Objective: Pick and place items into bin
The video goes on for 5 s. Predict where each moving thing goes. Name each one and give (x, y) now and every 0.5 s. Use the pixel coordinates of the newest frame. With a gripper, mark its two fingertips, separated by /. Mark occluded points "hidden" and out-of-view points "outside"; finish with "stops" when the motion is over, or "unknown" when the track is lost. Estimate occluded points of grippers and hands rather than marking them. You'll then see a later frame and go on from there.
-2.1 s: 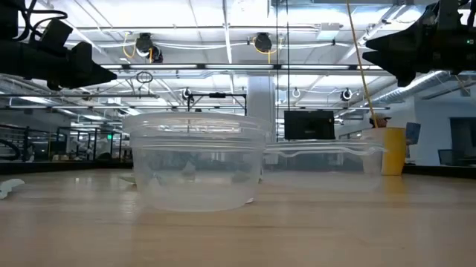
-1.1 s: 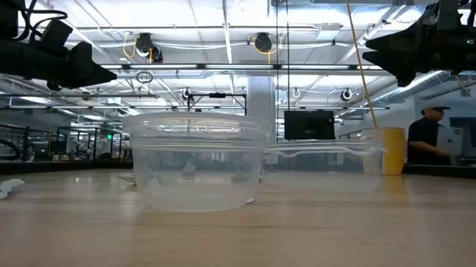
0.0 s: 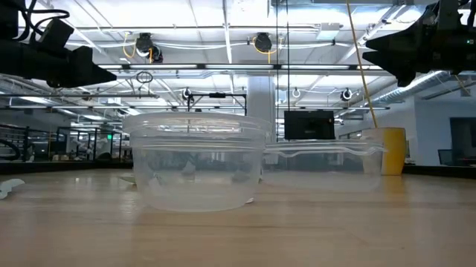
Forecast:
robot's left gripper: (111, 78)/(117, 77) (111, 79)/(117, 77) (113, 39)/(116, 35) (129, 27)/(128, 22) (113, 66)/(109, 58) (113, 53)/(111, 44) (96, 63)/(96, 56) (105, 63)/(105, 58) (104, 64)/(107, 59) stops
robot's right gripper: (369, 57)/(365, 66) (369, 57)/(365, 66) (369, 57)/(365, 66) (370, 45)/(367, 55) (372, 32)/(369, 41) outside/(307, 3) (279, 78)/(281, 74) (260, 51)/(260, 51) (219, 110)/(216, 108) (181, 125)/(180, 125) (183, 151)/(184, 150)

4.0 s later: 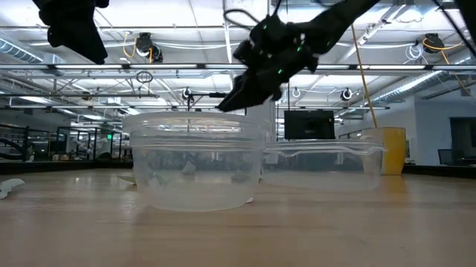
robot's left gripper: (104, 64)/(107, 59) (108, 63)/(110, 59) (108, 63)/(110, 58) (108, 63)/(110, 58) (108, 63)/(110, 58) (108, 63)/(110, 58) (108, 63)/(110, 58) (109, 63)/(111, 58) (118, 56)/(120, 51) stops
robot's right gripper: (219, 110)/(216, 108) (181, 125)/(180, 125) (183, 151)/(184, 150) (182, 167)/(183, 164) (184, 168)/(186, 166) (184, 167)/(185, 166) (189, 153)/(189, 153) (188, 136)/(189, 136) (177, 167)/(183, 160) (183, 176)/(189, 172) (182, 166)/(182, 165)

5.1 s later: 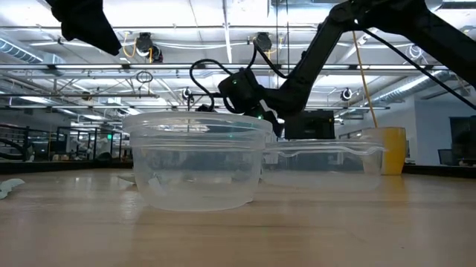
small torn banknote scrap: (190, 174) (248, 153) (305, 132) (314, 133) (315, 165) (315, 171) stops
robot's left gripper: (119, 55)/(121, 49) (121, 54)/(123, 49) (121, 54)/(123, 49) (121, 54)/(123, 49) (121, 54)/(124, 49) (98, 82)/(99, 75) outside outside outside outside outside
robot's right gripper: (181, 165)/(181, 165) (246, 105)/(246, 105) (331, 145)/(331, 146) (327, 146)/(327, 146) (324, 143)/(314, 145) (275, 65)/(270, 68) (281, 51)/(275, 54) (282, 61)/(277, 63) (280, 58)/(276, 60) (281, 47)/(276, 50) (281, 47)/(277, 50)

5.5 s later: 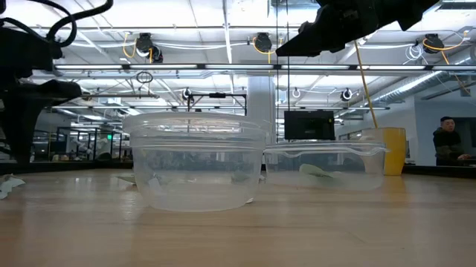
long torn banknote strip: (4, 179) (4, 179) (7, 179) (138, 102) (208, 84) (236, 135) (245, 164) stops
robot's left gripper: (20, 166)/outside (13, 184)/outside (9, 191)/outside (146, 104)/(145, 105) (213, 87)/(211, 87) (215, 111)/(212, 110) (230, 65)/(223, 56) (169, 6)/outside (76, 71)/(68, 63) outside outside
robot's right gripper: (281, 48)/(277, 51) (281, 48)/(277, 51) (281, 47)/(277, 50) (281, 46)/(276, 49) (281, 47)/(277, 50) (282, 50)/(278, 53) (285, 55)/(280, 58) (285, 55)/(280, 58) (288, 63)/(283, 66) (288, 65)/(283, 67) (277, 40)/(273, 43)

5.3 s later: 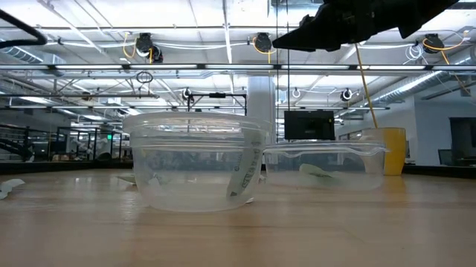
wide green torn banknote piece: hidden hidden hidden hidden hidden (4, 180) (12, 179) (18, 179) (20, 180) (23, 181) (34, 173)
robot's left gripper: outside outside outside outside outside outside (41, 174)/(30, 180) (31, 158)/(19, 162) (10, 164)/outside (12, 177)/outside (6, 185)/(3, 186)

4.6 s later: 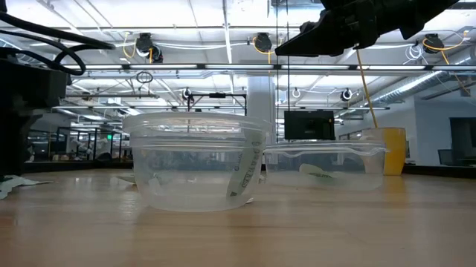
wide green torn banknote piece: (23, 181) (47, 166) (136, 108) (199, 101) (183, 178) (187, 183) stops
robot's left gripper: (11, 179)/outside (14, 183)/(13, 184) (152, 81)/(150, 80) (208, 100)/(205, 97) (210, 96)/(207, 94) (171, 31)/(169, 28) (146, 55)/(145, 55) (132, 40)/(132, 39) (115, 77)/(116, 77) (142, 99)/(142, 99) (157, 98)/(156, 100)
robot's right gripper: (280, 49)/(276, 50) (280, 48)/(276, 50) (280, 47)/(275, 49) (280, 48)/(276, 51) (281, 50)/(277, 53) (282, 60)/(278, 62) (271, 91)/(267, 94) (196, 104)/(193, 105) (181, 138)/(180, 138) (240, 139)/(233, 140) (244, 148)/(240, 150)

